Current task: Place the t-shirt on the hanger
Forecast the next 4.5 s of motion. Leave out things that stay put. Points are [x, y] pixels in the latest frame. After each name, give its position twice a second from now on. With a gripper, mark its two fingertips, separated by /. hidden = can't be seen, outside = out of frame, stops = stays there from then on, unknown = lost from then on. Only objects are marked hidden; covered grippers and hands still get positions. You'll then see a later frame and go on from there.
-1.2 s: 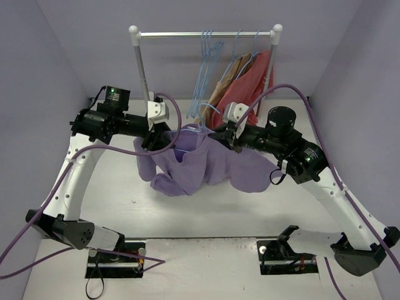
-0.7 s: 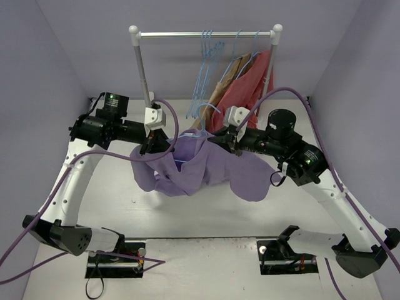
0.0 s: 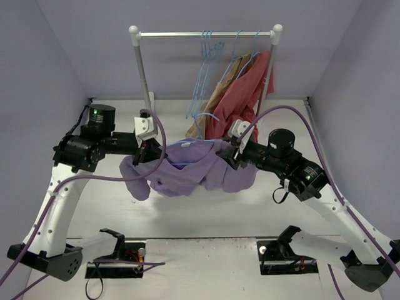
purple t-shirt: [188, 168] [173, 176] [156, 180] [152, 144] [159, 125] [166, 130] [170, 134] stops
blue wire hanger: [193, 149] [172, 150] [143, 151] [134, 89] [139, 55] [159, 61] [166, 69] stops
robot's left gripper: [168, 154]/[168, 154] [148, 163]/[148, 163] [120, 172]/[120, 172] [117, 116]/[117, 116] [131, 84]/[131, 84] [150, 82]/[150, 82] [157, 90]/[157, 90] [126, 79]/[149, 82] [64, 146]/[97, 146] [64, 179]/[95, 176]
robot's right gripper: [217, 150]/[221, 142] [231, 156]/[243, 139] [235, 154]/[249, 138] [237, 154]/[251, 138] [242, 154]/[258, 138] [244, 154]/[260, 138] [243, 158]/[259, 144] [255, 150]/[280, 139] [287, 144]/[317, 146] [299, 152]/[328, 158]

